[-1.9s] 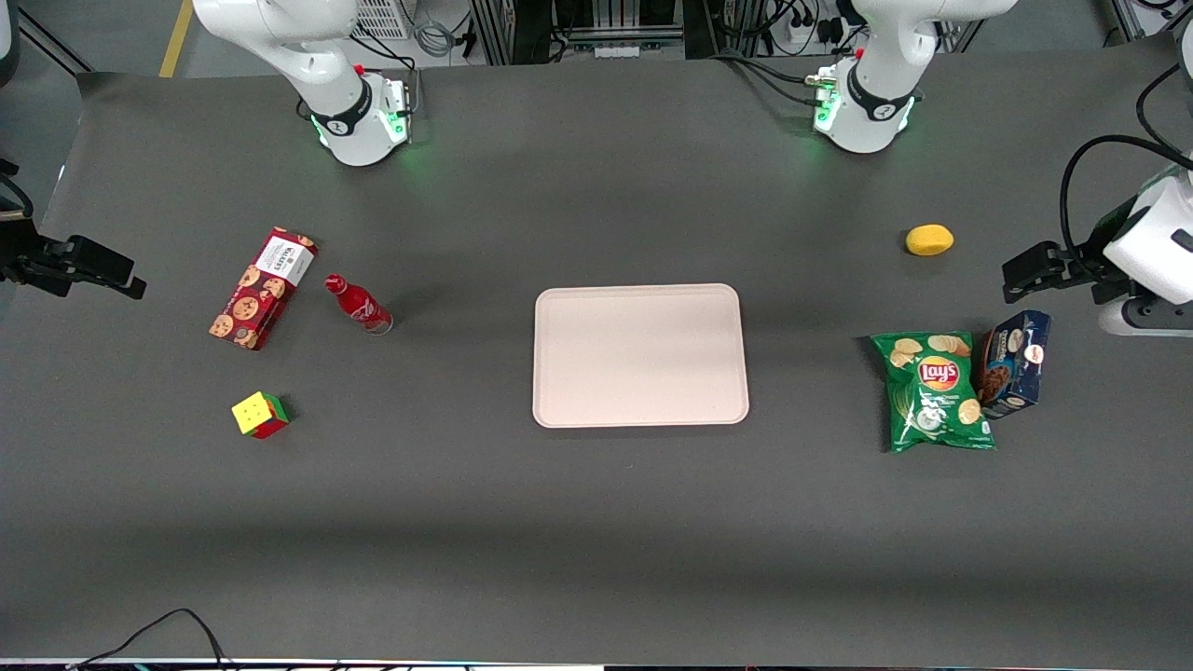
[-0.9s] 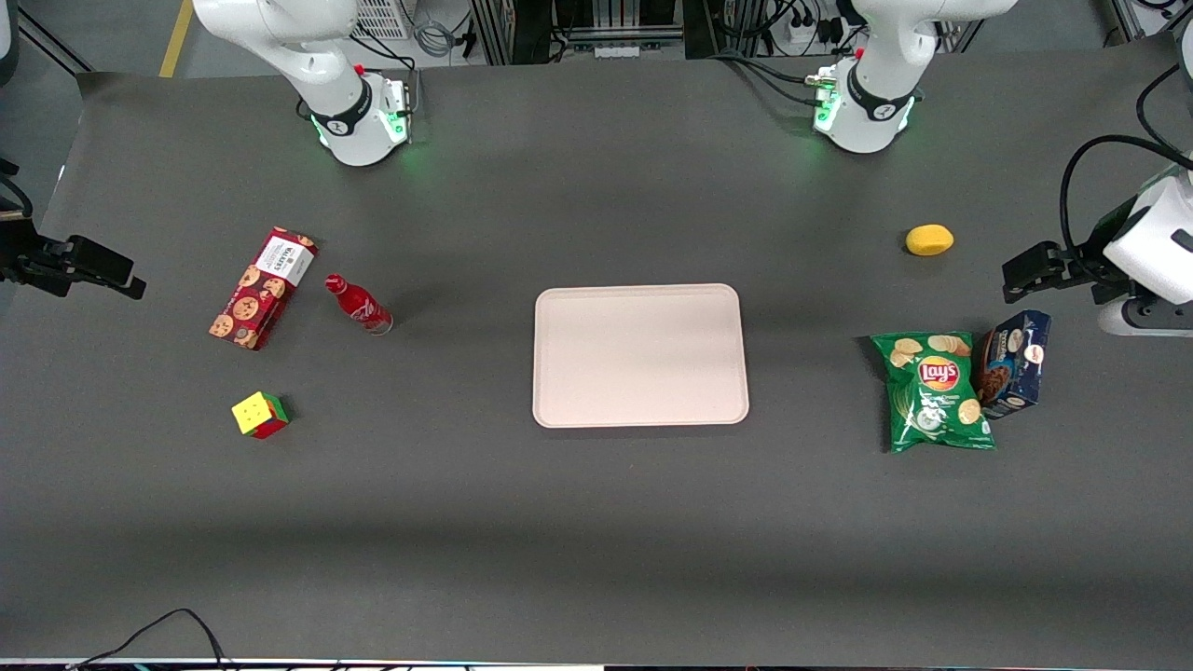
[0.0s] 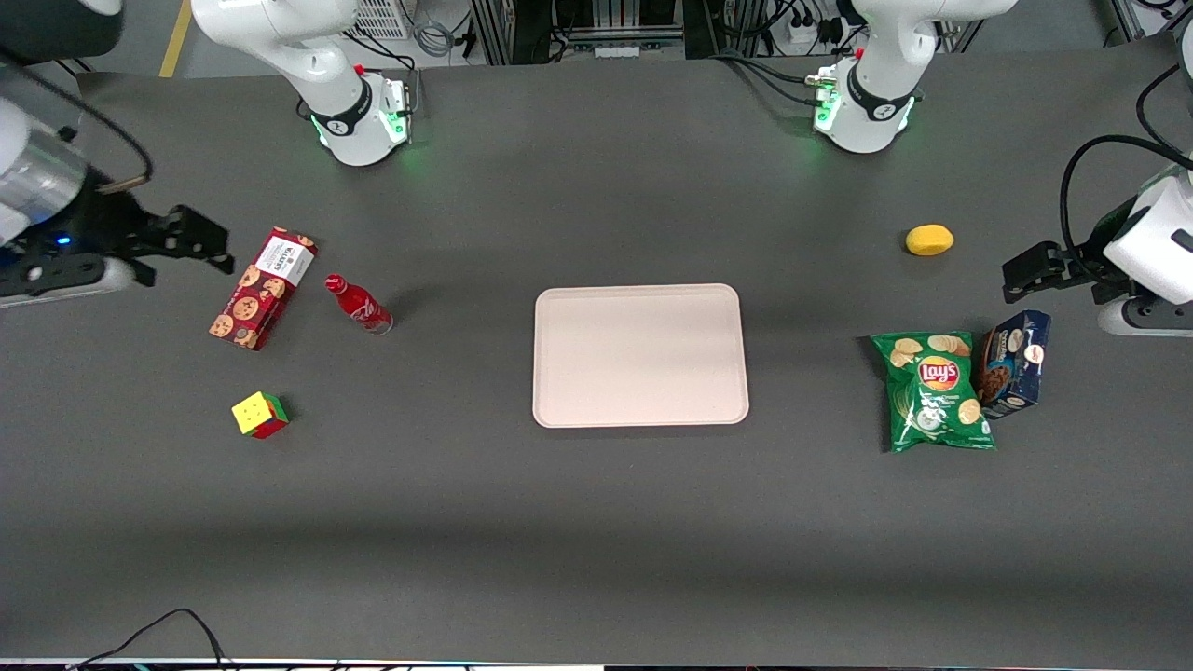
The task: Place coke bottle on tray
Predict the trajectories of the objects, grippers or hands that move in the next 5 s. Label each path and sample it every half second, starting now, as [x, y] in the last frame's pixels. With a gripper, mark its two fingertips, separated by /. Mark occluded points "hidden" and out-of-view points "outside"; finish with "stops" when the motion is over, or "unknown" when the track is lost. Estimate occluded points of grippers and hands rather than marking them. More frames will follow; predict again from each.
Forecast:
red coke bottle: [360, 306] [360, 306] [360, 306] [360, 306] [360, 306] [360, 306] [360, 306] [360, 306] [360, 306] [346, 299] [304, 276]
gripper: [156, 281]/[228, 269] [216, 284]/[284, 270] [278, 303]/[336, 292] [307, 307]/[360, 298] [309, 305]/[361, 296] [316, 302]/[366, 294] [321, 302]/[370, 294] [327, 302]/[369, 295] [338, 301]/[361, 298] [333, 297]/[356, 292] [263, 268]/[292, 261]

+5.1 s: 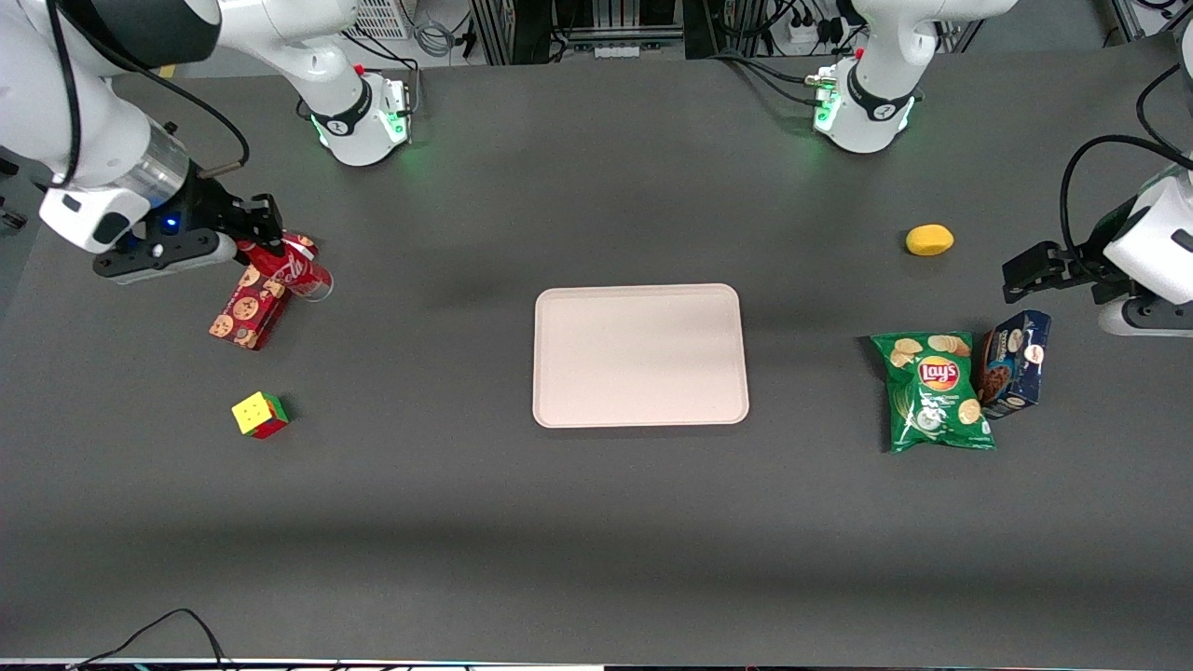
red coke bottle: [291, 268] [343, 275] [480, 267] [551, 319] [559, 362] stops
gripper: [250, 259]/[280, 252] [306, 265]/[337, 260] [453, 248]/[483, 248] [531, 310]/[559, 311] [548, 357]/[573, 358] [545, 365]/[570, 366] [533, 363]/[580, 366] [531, 364]/[586, 367] [441, 329]/[510, 326] [192, 269]/[269, 270] [155, 284]/[223, 294]

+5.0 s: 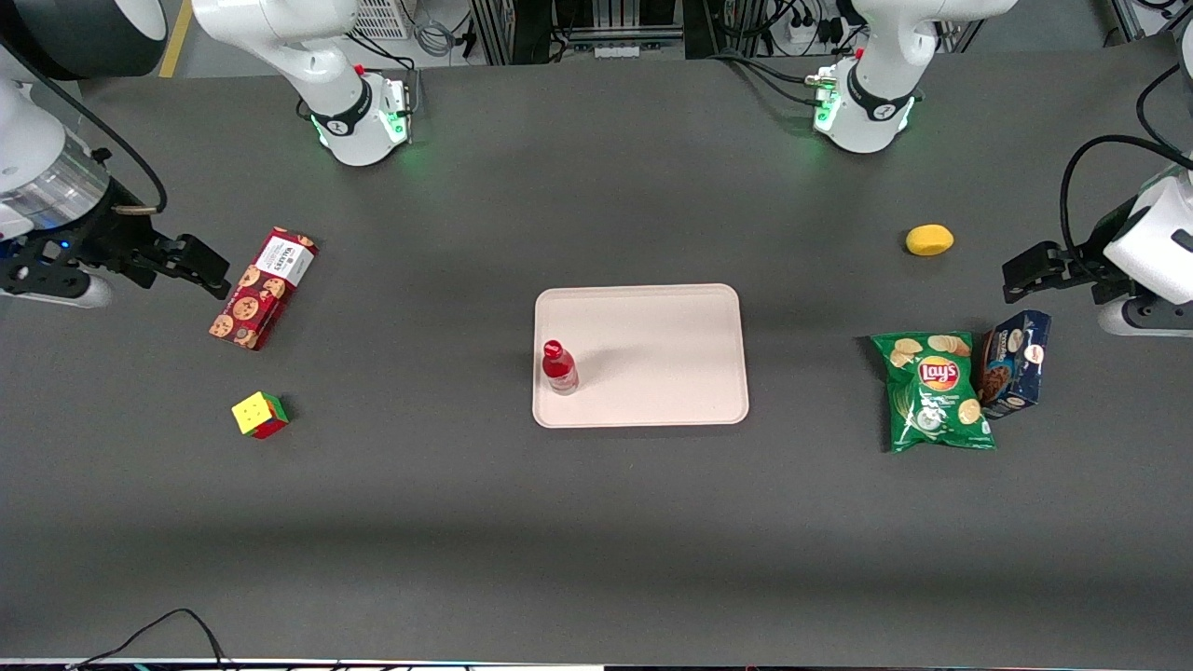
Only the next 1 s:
gripper: [156, 284]/[224, 294] [129, 275]/[193, 290] [155, 288]/[212, 301]

